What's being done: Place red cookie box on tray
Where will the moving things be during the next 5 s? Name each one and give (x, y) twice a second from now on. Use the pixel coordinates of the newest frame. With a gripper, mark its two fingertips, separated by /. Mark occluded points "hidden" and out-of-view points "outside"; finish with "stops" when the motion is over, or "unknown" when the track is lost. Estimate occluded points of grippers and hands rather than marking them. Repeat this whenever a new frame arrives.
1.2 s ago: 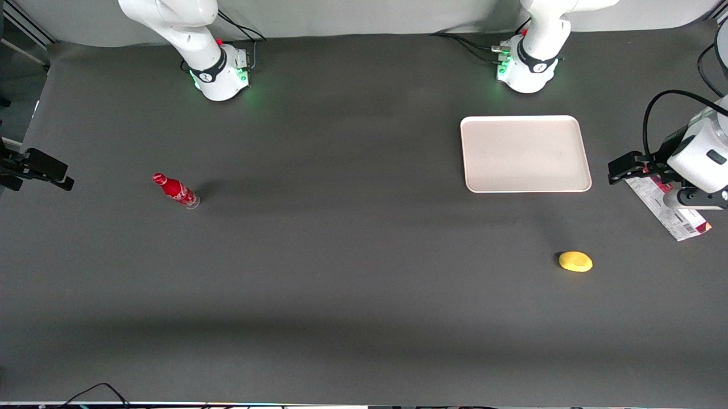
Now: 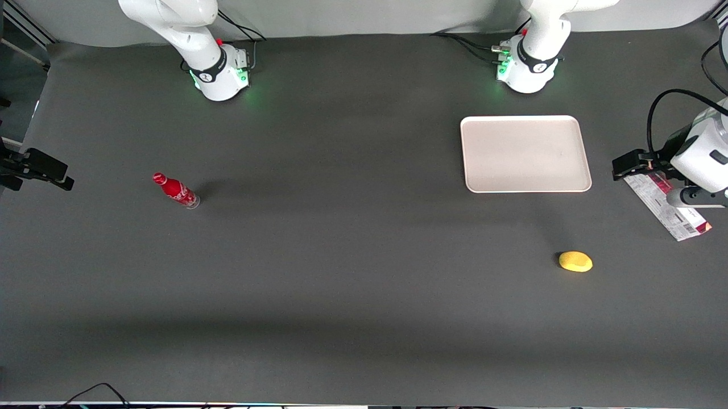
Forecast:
red and white cookie box: (667, 200) (667, 200) (667, 200) (667, 200) (667, 200) (667, 200) (667, 200) (680, 194) (696, 174) (690, 160) (625, 158)
gripper: (616, 176)/(664, 175) (678, 172)/(725, 161) outside (723, 176)/outside (681, 193)/(706, 179) (663, 210)/(687, 197) (654, 212)/(673, 205) (671, 207)/(677, 205) (726, 164)/outside (687, 176)/(694, 174) (614, 168)/(619, 168)

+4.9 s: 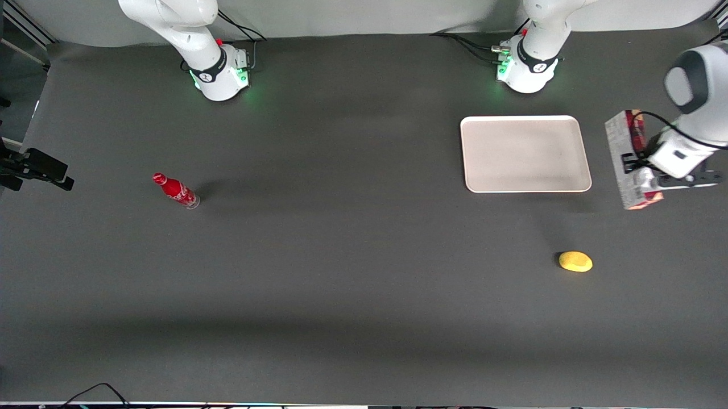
red and white cookie box: (634, 159) (593, 155) (580, 149) stops
gripper: (627, 170)/(632, 169) (585, 164)/(591, 163) (573, 157)/(578, 157) (576, 157)/(580, 157) (573, 159)/(578, 159) (563, 156)/(590, 156) (592, 166)/(626, 166) (635, 178)/(679, 180) (592, 185)/(638, 191) (589, 201)/(634, 207) (585, 196)/(630, 203)

